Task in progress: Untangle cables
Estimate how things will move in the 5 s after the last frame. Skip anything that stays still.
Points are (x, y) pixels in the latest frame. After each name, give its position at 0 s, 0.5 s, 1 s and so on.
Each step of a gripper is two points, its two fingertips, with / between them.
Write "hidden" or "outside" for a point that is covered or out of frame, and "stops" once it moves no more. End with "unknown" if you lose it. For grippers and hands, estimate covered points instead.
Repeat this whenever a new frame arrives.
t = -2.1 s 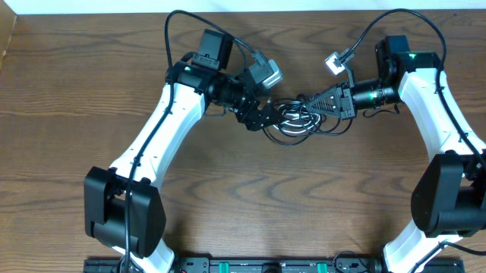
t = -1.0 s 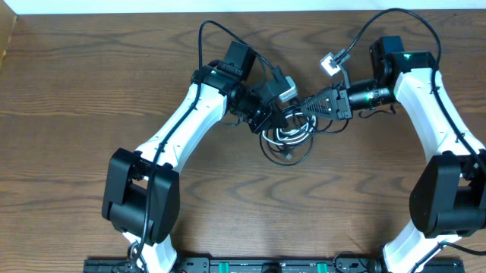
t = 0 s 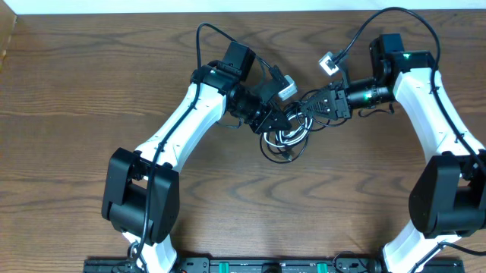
black cable: (296, 127) (298, 129) (298, 127) (294, 125) (286, 130) (284, 132) (289, 132) (292, 128) (288, 123) (288, 124) (291, 127)
white cable: (289, 130) (292, 131) (291, 130) (284, 130) (281, 134) (278, 135) (284, 133) (288, 131) (282, 133) (283, 133) (287, 132)
robot's left gripper: (290, 126)/(291, 127) (291, 128)/(292, 129) (287, 127)/(287, 128) (282, 124)/(283, 125) stops
robot's right gripper: (301, 109)/(304, 105) (301, 108)/(301, 108) (319, 92)/(319, 92) (315, 100)/(317, 95) (295, 109)/(301, 100) (295, 110)/(295, 110) (294, 106)/(294, 106) (319, 91)/(319, 91) (310, 102)/(324, 83) (295, 101)/(301, 93) (298, 98)/(298, 98)

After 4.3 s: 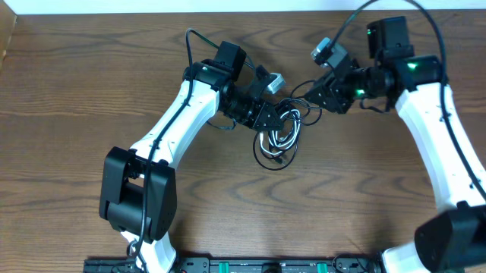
robot's right gripper: (305, 96)/(312, 87) (293, 101)/(293, 101) (313, 89)/(313, 89) (325, 87)/(325, 87) (314, 100)/(326, 85) (304, 106)/(314, 95) (300, 105)/(300, 105) (319, 106)/(319, 106) (323, 107)/(323, 107) (319, 115)/(329, 94) (310, 109)/(324, 90)

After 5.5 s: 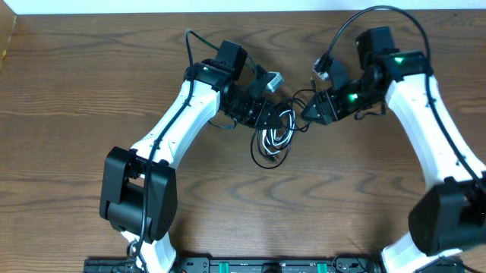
black cable: (283, 125) (284, 130) (287, 132) (296, 130) (306, 125) (311, 117) (319, 110) (323, 105) (323, 108) (334, 112) (334, 112)
white cable: (278, 131) (282, 135) (284, 136) (283, 136) (277, 135) (265, 131) (259, 133) (251, 129) (254, 116) stops
robot's left gripper: (281, 125)/(282, 125) (282, 125)/(283, 125) (289, 126)/(289, 125) (284, 127)/(285, 127) (284, 128)/(285, 128) (274, 115)/(274, 115) (269, 121)/(270, 120) (237, 124)/(247, 123) (218, 123)/(233, 122) (219, 113)/(237, 109) (224, 112)/(242, 107)
robot's right gripper: (302, 116)/(315, 111) (290, 125)/(301, 118) (306, 119)/(306, 119) (356, 107)/(356, 107) (402, 107)/(402, 107) (405, 107)/(405, 107) (441, 83)/(441, 83) (460, 88)/(460, 88) (469, 91)/(469, 91) (435, 90)/(455, 102) (397, 84)/(427, 101)

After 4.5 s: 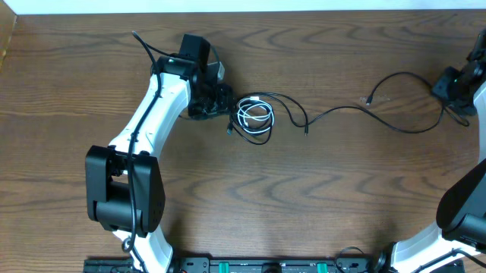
robot's left gripper: (219, 113)/(237, 109) (224, 112)/(242, 107) (238, 126)/(254, 122) (237, 126)/(253, 122) (237, 126)/(253, 122) (237, 126)/(253, 122) (230, 127)/(260, 120) stops
robot's right gripper: (435, 90)/(455, 102) (397, 84)/(427, 101) (338, 86)/(370, 94) (296, 97)/(328, 101) (294, 111)/(299, 112) (297, 114)/(322, 123) (296, 116)/(319, 126) (297, 111)/(320, 121) stops

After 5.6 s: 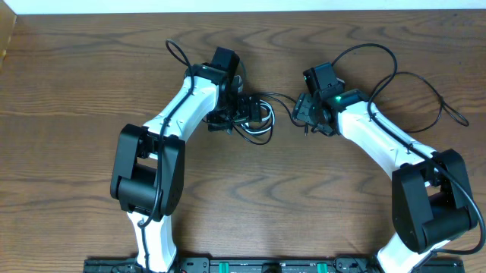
black cable: (334, 112) (334, 112) (334, 112) (334, 112) (334, 112) (334, 112) (332, 109) (328, 107) (320, 113) (308, 120) (302, 126)
white cable: (255, 117) (255, 117) (255, 117) (255, 117) (255, 117) (255, 117) (256, 117) (254, 121) (247, 128) (234, 129) (221, 129)
robot's left gripper: (229, 127)/(261, 120) (229, 127)/(261, 120) (229, 127)/(261, 120) (229, 127)/(261, 120) (229, 127)/(261, 120) (229, 127)/(261, 120) (233, 115)/(264, 108) (232, 120)/(242, 118) (217, 127)/(227, 125) (208, 128)/(218, 126) (191, 131)/(201, 128)
robot's right gripper: (298, 110)/(321, 120) (298, 110)/(322, 120) (298, 110)/(322, 120) (298, 110)/(321, 120) (303, 110)/(324, 119) (315, 119)/(315, 119) (317, 105)/(317, 105) (333, 84)/(333, 84) (381, 73)/(381, 73) (437, 93)/(437, 93) (462, 107)/(465, 112)

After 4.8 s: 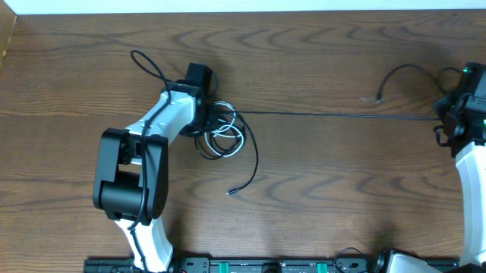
black cable: (304, 123) (299, 132) (307, 140) (310, 138) (311, 137) (316, 136) (319, 135) stops
white cable: (224, 130) (216, 129) (216, 130) (217, 132) (218, 132) (228, 132) (235, 131) (236, 131) (237, 130) (238, 132) (238, 134)
robot's left gripper: (197, 130)/(207, 128) (186, 132)/(200, 128) (182, 133)/(202, 130) (178, 119)/(201, 114) (187, 141)/(194, 139) (207, 137)/(208, 137) (216, 137)/(218, 137) stops
robot's right gripper: (463, 110)/(463, 110) (437, 95)/(457, 119) (366, 98)/(396, 114) (301, 105)/(331, 106) (264, 125)/(284, 121) (245, 121)/(254, 113) (238, 131)/(244, 120) (236, 141)/(240, 130) (237, 140)/(237, 139) (230, 120)/(230, 120) (232, 109)/(234, 105)

